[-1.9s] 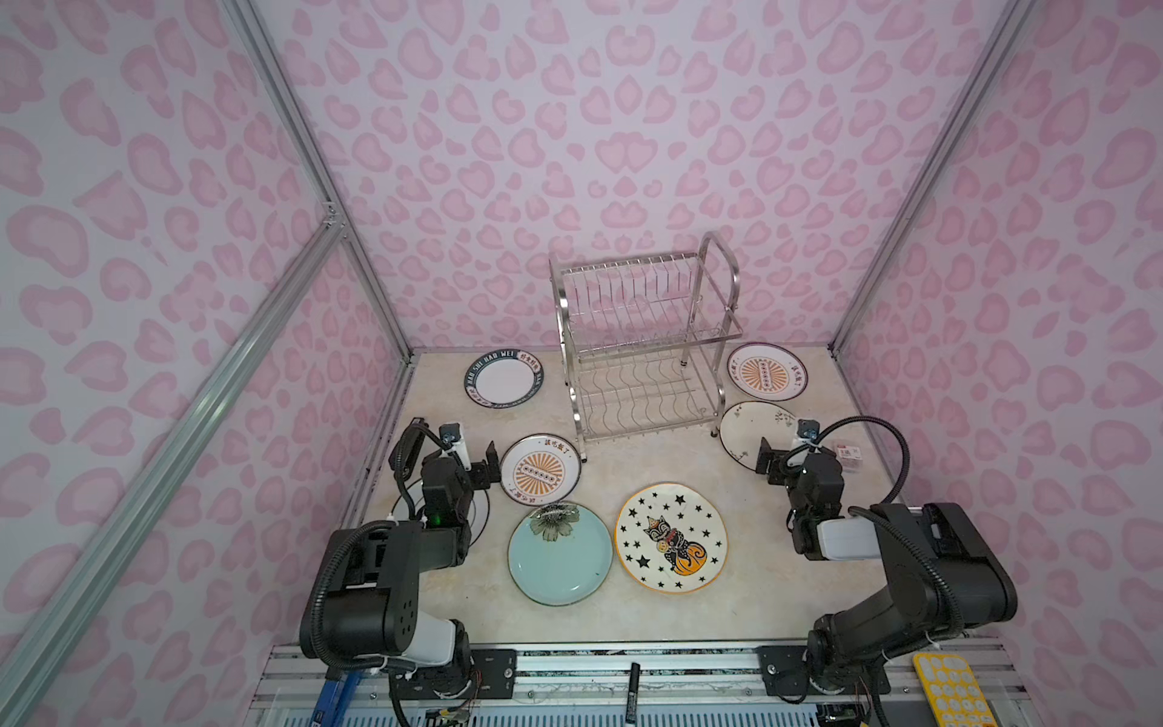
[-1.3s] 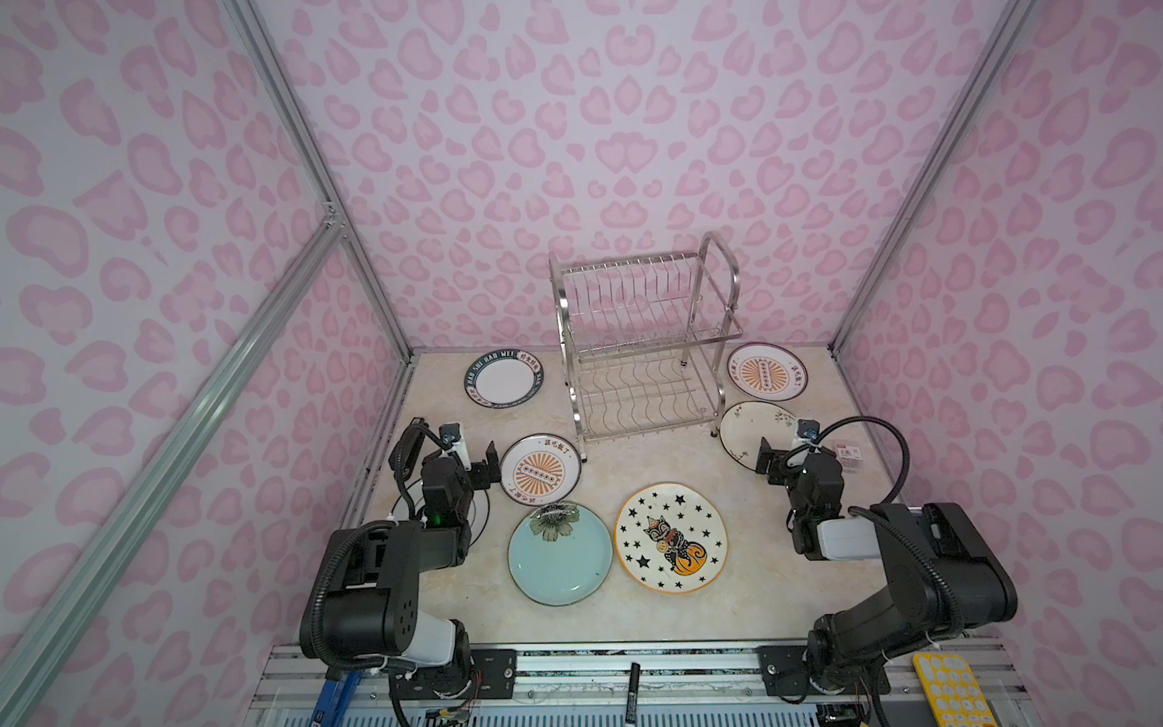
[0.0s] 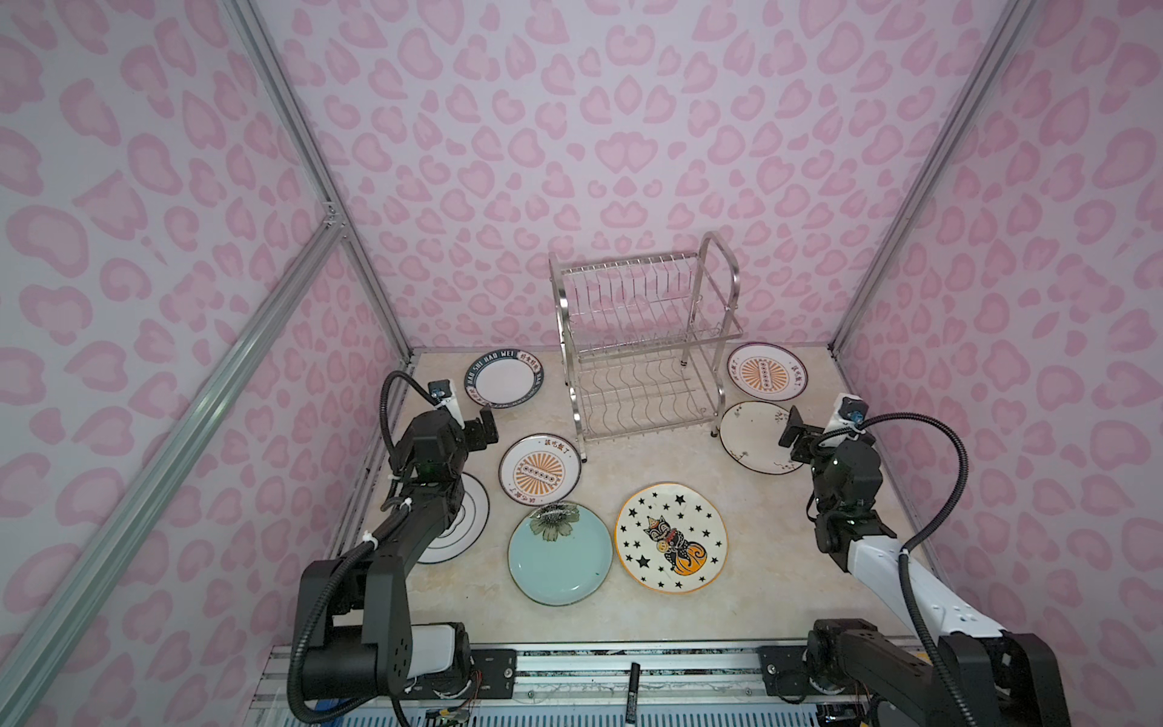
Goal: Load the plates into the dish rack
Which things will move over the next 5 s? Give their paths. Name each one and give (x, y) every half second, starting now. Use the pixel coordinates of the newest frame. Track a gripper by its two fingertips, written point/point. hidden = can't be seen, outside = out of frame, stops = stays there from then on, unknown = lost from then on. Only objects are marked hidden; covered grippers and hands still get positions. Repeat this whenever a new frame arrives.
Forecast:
star-patterned cat plate: (671, 538) (671, 538) (671, 538) (671, 538) (671, 538) (670, 537) (669, 536) (669, 534) (672, 523) (683, 509) (681, 511)
robot's left gripper: (444, 412)/(487, 406) (445, 387)/(488, 373) (468, 402)/(507, 391) (479, 425)/(516, 411) (484, 429)/(521, 414) (479, 432)/(517, 416) (478, 435)/(516, 419) (482, 434)/(520, 418) (492, 429)/(529, 415) (515, 445)/(551, 432) (542, 455)/(578, 445)
robot's right gripper: (794, 409)/(845, 420) (787, 395)/(835, 407) (728, 453)/(762, 465) (708, 504)/(738, 514) (709, 537)/(736, 550) (703, 538)/(721, 549) (702, 540)/(711, 545) (715, 535)/(719, 538) (717, 520)/(718, 521) (733, 501)/(734, 501) (736, 497)/(736, 497)

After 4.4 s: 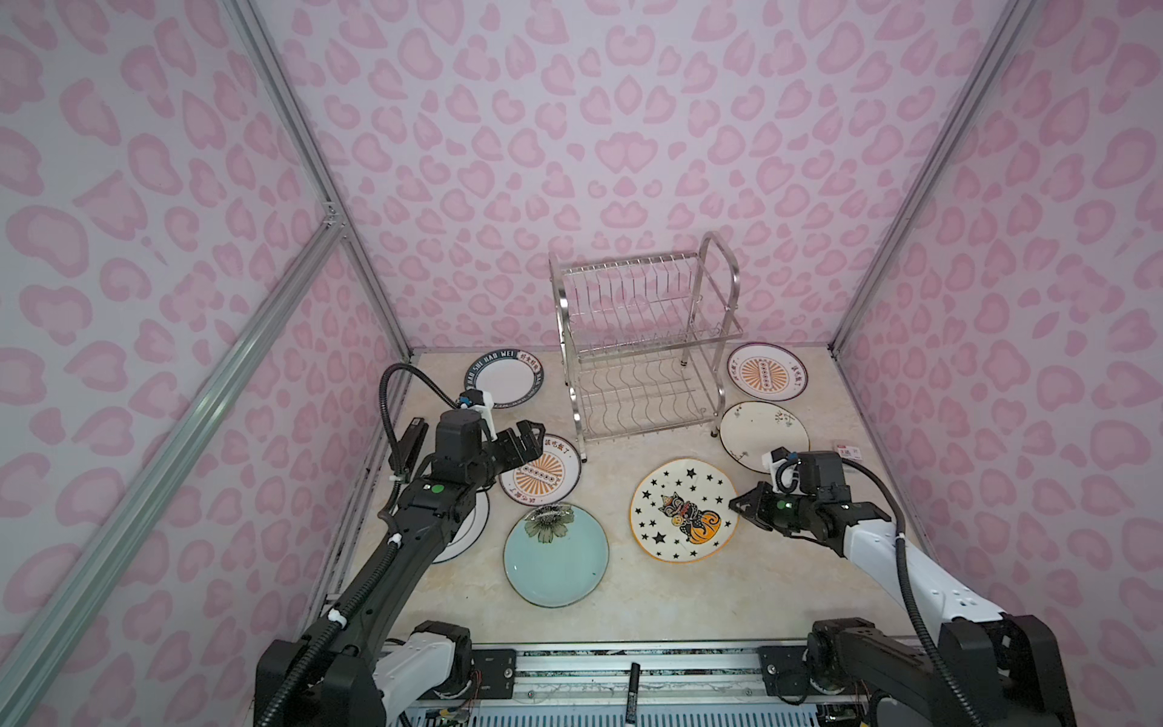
robot's left gripper: (507, 442)/(543, 428) (538, 454)/(574, 444) (561, 468)/(599, 460) (596, 479)/(634, 472) (606, 493)/(641, 487) (617, 499)/(645, 494) (624, 502)/(649, 498) (628, 505)/(651, 502) (628, 507)/(650, 505) (626, 505)/(648, 503) (622, 482)/(650, 482)
robot's right gripper: (731, 504)/(732, 505) (736, 496)/(737, 497) (727, 514)/(728, 515) (725, 522)/(725, 522) (723, 527)/(728, 532) (721, 525)/(729, 533) (717, 522)/(724, 530) (709, 518)/(715, 526) (704, 519)/(707, 525) (709, 515)/(710, 516) (730, 499)/(731, 500)

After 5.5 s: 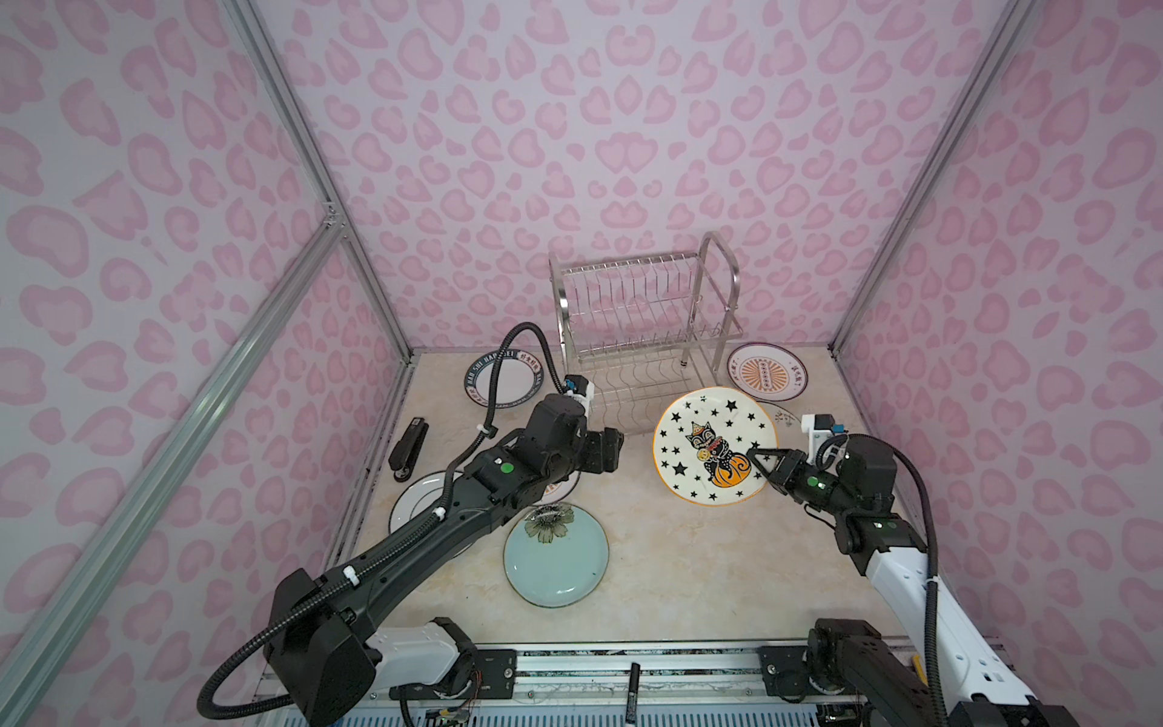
star-patterned cat plate: (714, 445) (676, 423) (645, 413) (630, 414) (626, 412) (624, 410) (621, 406) (621, 403) (626, 402) stops
robot's left gripper: (584, 433)/(621, 437) (568, 427)/(600, 432) (579, 428)/(603, 430) (586, 421)/(600, 422) (588, 418)/(592, 418) (585, 415)/(589, 415) (579, 408)/(583, 408) (580, 404)/(583, 404) (580, 409)/(588, 410) (589, 413)/(593, 413) (591, 414)/(596, 414)
robot's right gripper: (748, 452)/(749, 453) (714, 418)/(714, 418) (682, 408)/(683, 408) (665, 413)/(665, 413) (661, 407)/(662, 407) (660, 404)/(662, 404) (657, 405)/(661, 404) (661, 399)/(661, 399) (676, 391)/(676, 391) stops

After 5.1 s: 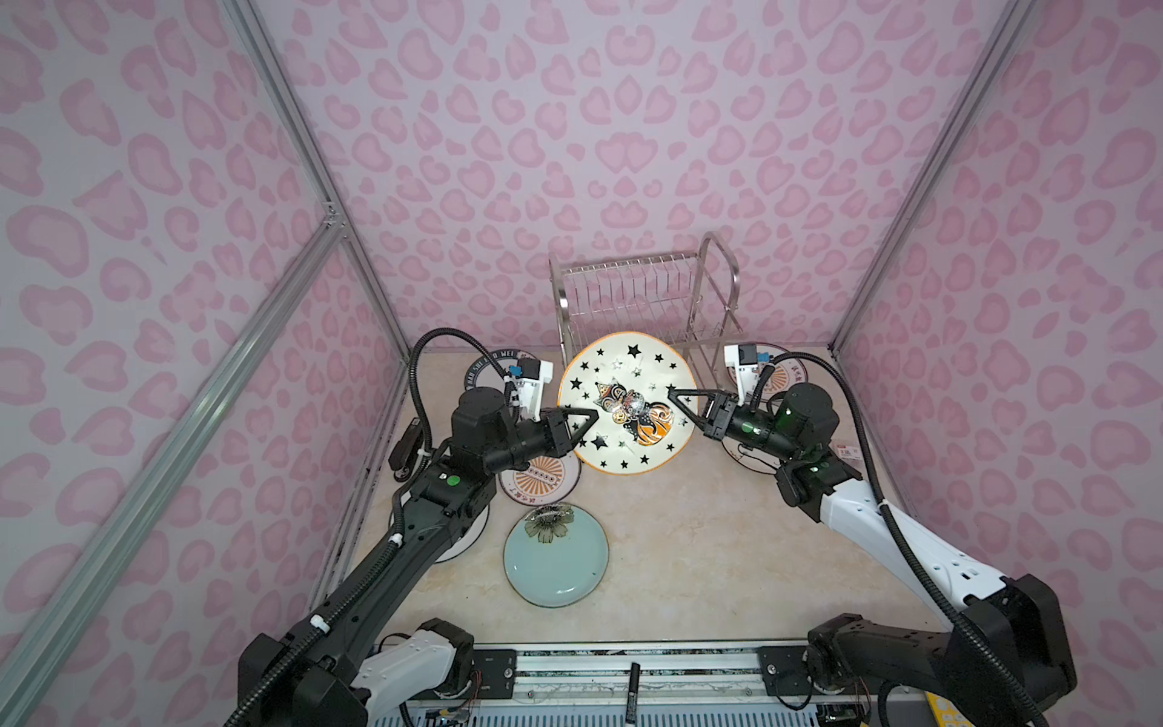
star-patterned cat plate: (629, 402) (627, 400) (624, 393) (622, 387) (629, 379) (660, 341) (700, 282) (714, 247) (701, 240) (699, 253) (698, 264)
robot's left gripper: (592, 415)/(598, 415) (593, 414)/(597, 414) (582, 397)/(585, 397) (583, 392)/(586, 392) (582, 389)/(586, 389) (563, 397)/(578, 397) (557, 403)/(574, 405) stops
robot's right gripper: (669, 393)/(669, 393) (668, 392)/(668, 392) (660, 393)/(663, 392) (648, 393)/(651, 392) (650, 386)/(650, 386) (684, 353)/(685, 353) (729, 291)/(732, 291) (735, 253)/(740, 252) (722, 245)/(727, 244) (717, 257)/(722, 256) (718, 271)/(723, 271)

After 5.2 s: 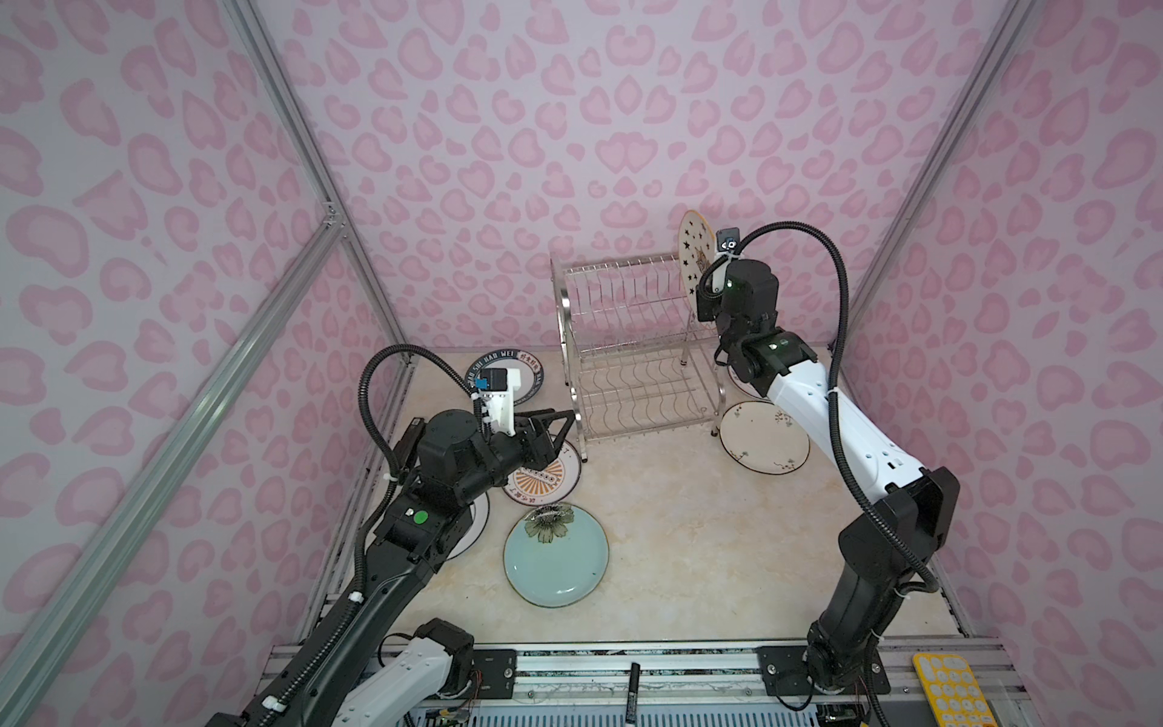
robot's left gripper: (556, 412)/(573, 414) (556, 412)/(573, 414) (556, 412)/(573, 414) (557, 413)/(574, 414) (558, 414)/(576, 414) (563, 432)/(581, 431) (584, 450)/(600, 449) (588, 451)/(604, 449) stops
robot's right gripper: (719, 271)/(724, 270) (715, 270)/(731, 268) (716, 266)/(743, 264) (726, 264)/(762, 262) (763, 269)/(802, 271) (780, 329)/(811, 336) (790, 397)/(815, 410) (802, 419)/(822, 434) (803, 438)/(820, 454) (800, 445)/(816, 461) (794, 452)/(804, 463)

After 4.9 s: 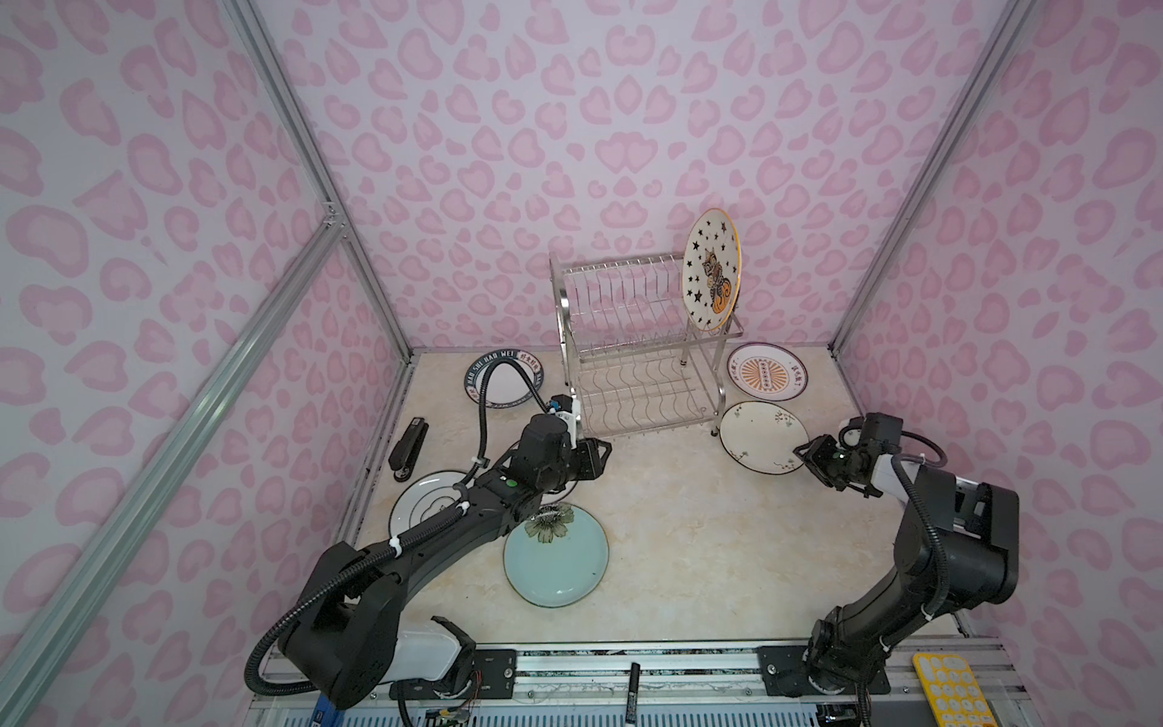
cream floral plate with dark rim: (763, 438) (763, 438) (761, 435) (755, 445) (732, 468) (685, 482) (670, 490) (666, 489) (674, 485) (672, 474) (667, 465)
robot's left gripper: (596, 449)/(611, 447) (598, 445)/(613, 444) (603, 444)/(617, 443) (604, 446)/(618, 445) (607, 447)/(621, 446) (605, 447)/(619, 446) (599, 451)/(614, 449) (600, 456)/(615, 454) (600, 459)/(618, 456) (607, 468)/(624, 465) (614, 467)/(629, 464)
robot's right gripper: (795, 451)/(806, 463) (791, 456)/(797, 464) (794, 455)/(795, 456) (791, 467)/(791, 468) (773, 489)/(773, 489) (721, 493)/(722, 493) (706, 493)/(711, 495) (701, 491)/(702, 491) (712, 483)/(712, 484) (712, 473)/(713, 473) (707, 463)/(708, 463)

